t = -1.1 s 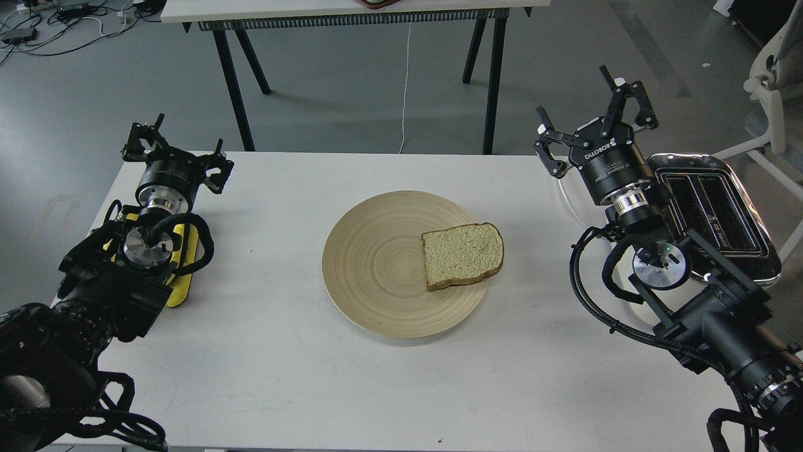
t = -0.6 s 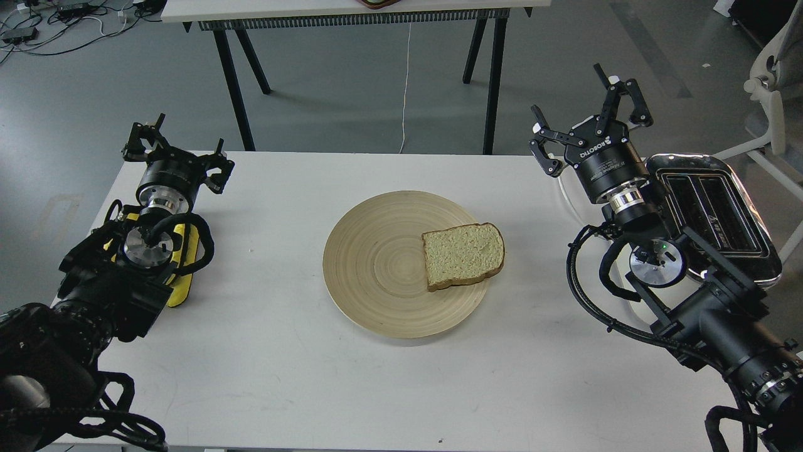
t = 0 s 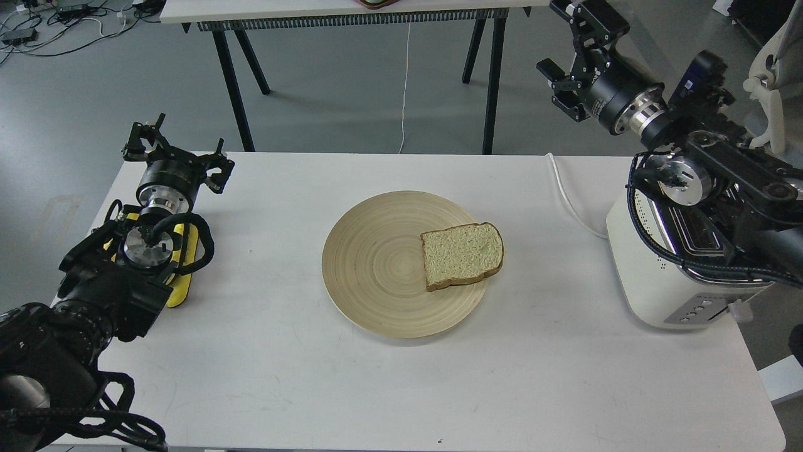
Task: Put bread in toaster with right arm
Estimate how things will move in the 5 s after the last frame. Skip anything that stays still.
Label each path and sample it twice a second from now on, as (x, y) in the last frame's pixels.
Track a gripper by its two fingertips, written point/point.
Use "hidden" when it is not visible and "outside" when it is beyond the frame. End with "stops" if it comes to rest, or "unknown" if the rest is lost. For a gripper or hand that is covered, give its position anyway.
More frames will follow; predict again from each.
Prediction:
slice of bread: (463, 255) (463, 255) (463, 255) (463, 255) (463, 255) (463, 255) (463, 253) (473, 202) (541, 42) (680, 14) (729, 103)
robot's right gripper: (556, 10)/(544, 65) (517, 121)/(536, 158) (518, 189)/(543, 219) (499, 223)/(520, 245) (499, 239)/(517, 257) (497, 243)/(510, 255) (499, 247)/(503, 250) (501, 218)/(501, 218) outside outside (789, 76)/(789, 76)

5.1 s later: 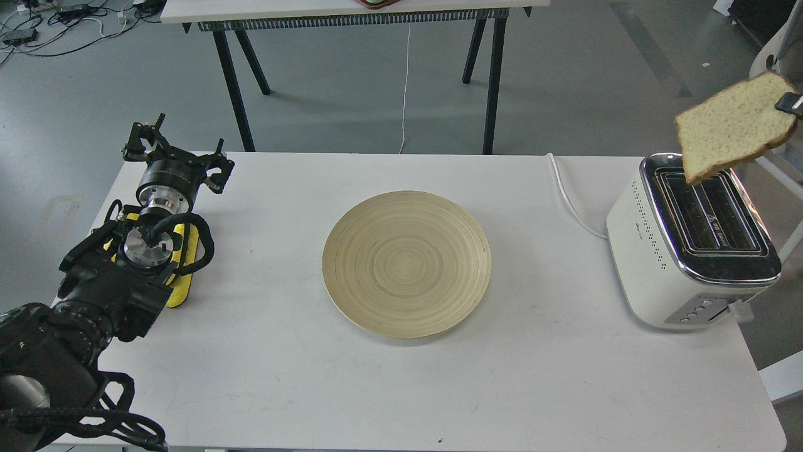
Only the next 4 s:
slice of bread: (734, 127) (734, 166) (742, 179) (745, 193) (735, 194) (709, 199) (689, 207) stops
robot's right gripper: (793, 94)/(794, 94) (793, 145)/(793, 145) (801, 156)/(801, 156) outside (791, 176)/(802, 182) (767, 158)/(797, 176) outside/(710, 43) (633, 4)/(580, 56) unknown

